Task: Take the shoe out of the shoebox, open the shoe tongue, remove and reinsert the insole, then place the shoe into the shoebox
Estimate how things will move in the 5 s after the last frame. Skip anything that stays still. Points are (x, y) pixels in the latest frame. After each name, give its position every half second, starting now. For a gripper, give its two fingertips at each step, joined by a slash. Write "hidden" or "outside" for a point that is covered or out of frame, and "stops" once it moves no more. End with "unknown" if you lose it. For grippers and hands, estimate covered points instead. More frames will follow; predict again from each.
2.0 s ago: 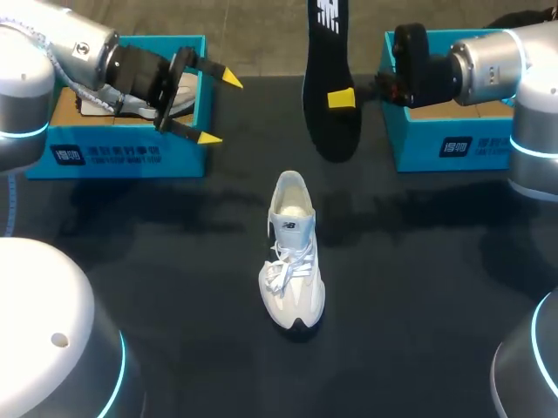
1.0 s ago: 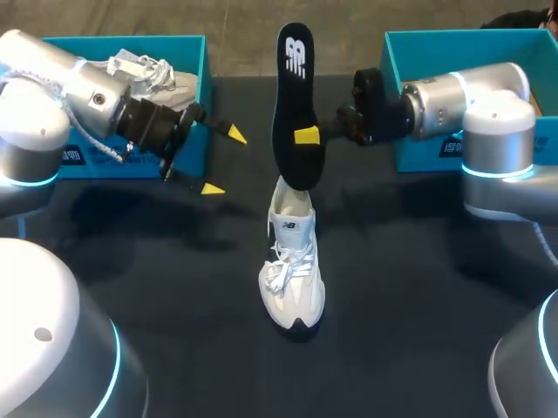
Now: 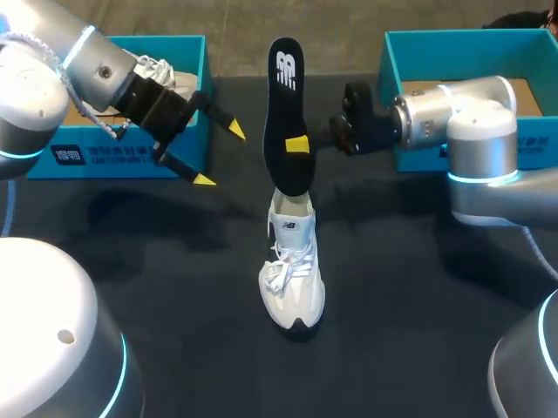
black insole: (289, 119) (289, 130) (289, 140) (289, 150) (290, 160) (290, 169) (289, 179) (290, 179) (291, 181) (291, 189) (289, 199)
robot's left gripper: (241, 141)/(215, 182) (242, 136)/(215, 177) (248, 150)/(223, 190) (255, 154)/(231, 194) (258, 157)/(233, 197) (265, 156)/(240, 195) stops
robot's right gripper: (286, 145)/(286, 144) (287, 154)/(287, 153) (286, 164)/(286, 164) (285, 171)/(285, 171) (286, 181)/(286, 180) (288, 191)/(288, 191) (287, 202)/(287, 201) (286, 198)/(285, 195) (285, 191)/(284, 190) (286, 203)/(286, 202) (283, 214)/(283, 214)

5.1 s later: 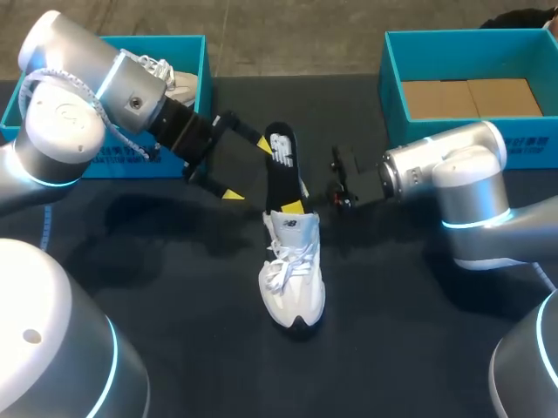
black insole: (289, 200) (292, 201) (291, 208) (291, 216) (291, 216) (292, 222) (293, 227) (294, 230) (296, 232) (296, 238) (296, 240)
robot's right gripper: (283, 213)/(282, 212) (285, 200)/(284, 198) (284, 208)/(284, 208) (284, 218)/(284, 217) (282, 207)/(282, 205) (285, 206)/(285, 205) (284, 219)/(284, 218) (280, 213)/(281, 211) (286, 203)/(286, 202) (289, 212)/(289, 212) (286, 212)/(286, 210)

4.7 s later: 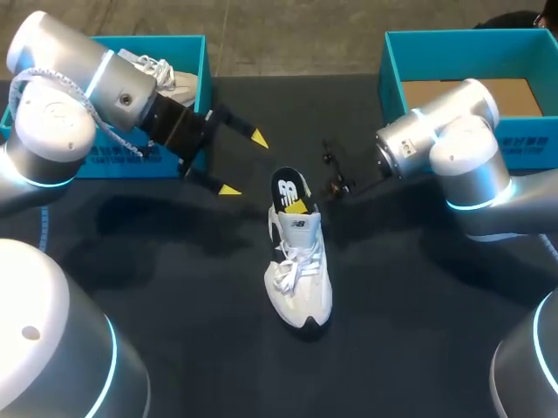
robot's right gripper: (288, 215)/(288, 215) (286, 205)/(287, 204) (288, 204)/(288, 204) (288, 216)/(288, 216) (288, 226)/(288, 226) (284, 220)/(287, 219) (284, 206)/(286, 205) (288, 203)/(288, 203) (287, 205)/(289, 206) (288, 210)/(292, 211) (292, 212)/(297, 212)

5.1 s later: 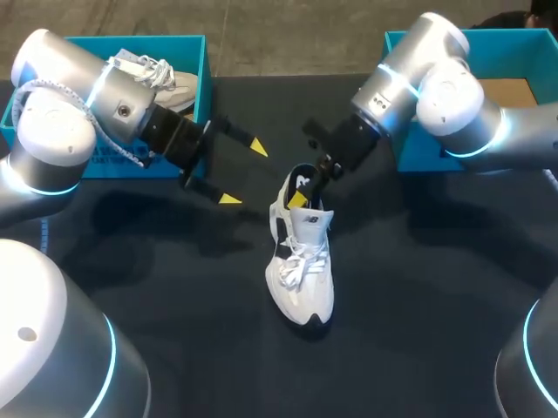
robot's left gripper: (264, 158)/(241, 199) (265, 159)/(243, 200) (264, 159)/(241, 200) (264, 160)/(241, 201) (265, 160)/(242, 201) (264, 161)/(242, 202) (264, 158)/(241, 199) (252, 152)/(229, 193) (228, 133)/(203, 173) (201, 103)/(174, 144) (180, 83)/(153, 125)
robot's right gripper: (292, 211)/(298, 211) (294, 217)/(295, 217) (294, 222)/(294, 222) (292, 231)/(292, 232) (286, 221)/(291, 220) (285, 208)/(293, 206) (286, 186)/(296, 182) (289, 173)/(305, 167) (294, 174)/(310, 168) (293, 173)/(316, 170) (286, 176)/(321, 172)

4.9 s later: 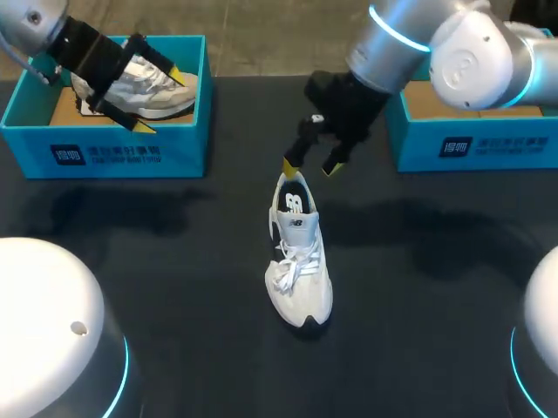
robot's left gripper: (182, 88)/(155, 129) (174, 72)/(148, 114) (174, 73)/(148, 114) (176, 78)/(149, 119) (171, 81)/(145, 122) stops
robot's right gripper: (289, 177)/(323, 173) (290, 178)/(306, 175) (294, 174)/(294, 174) (295, 185)/(295, 185) (300, 207)/(300, 207) (294, 219)/(294, 219) (297, 226)/(297, 226) (299, 234)/(299, 234) (305, 215)/(305, 215) (298, 224)/(298, 224) (300, 213)/(300, 213)

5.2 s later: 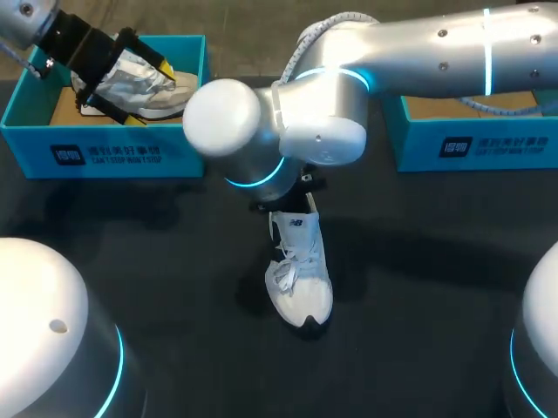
robot's right gripper: (302, 212)/(302, 212) (301, 216)/(301, 216) (297, 219)/(297, 219) (295, 227)/(295, 227) (295, 234)/(295, 234) (297, 213)/(297, 213) (298, 215)/(298, 215) (297, 226)/(297, 226) (294, 233)/(294, 233) (294, 222)/(294, 222) (292, 229)/(296, 228)

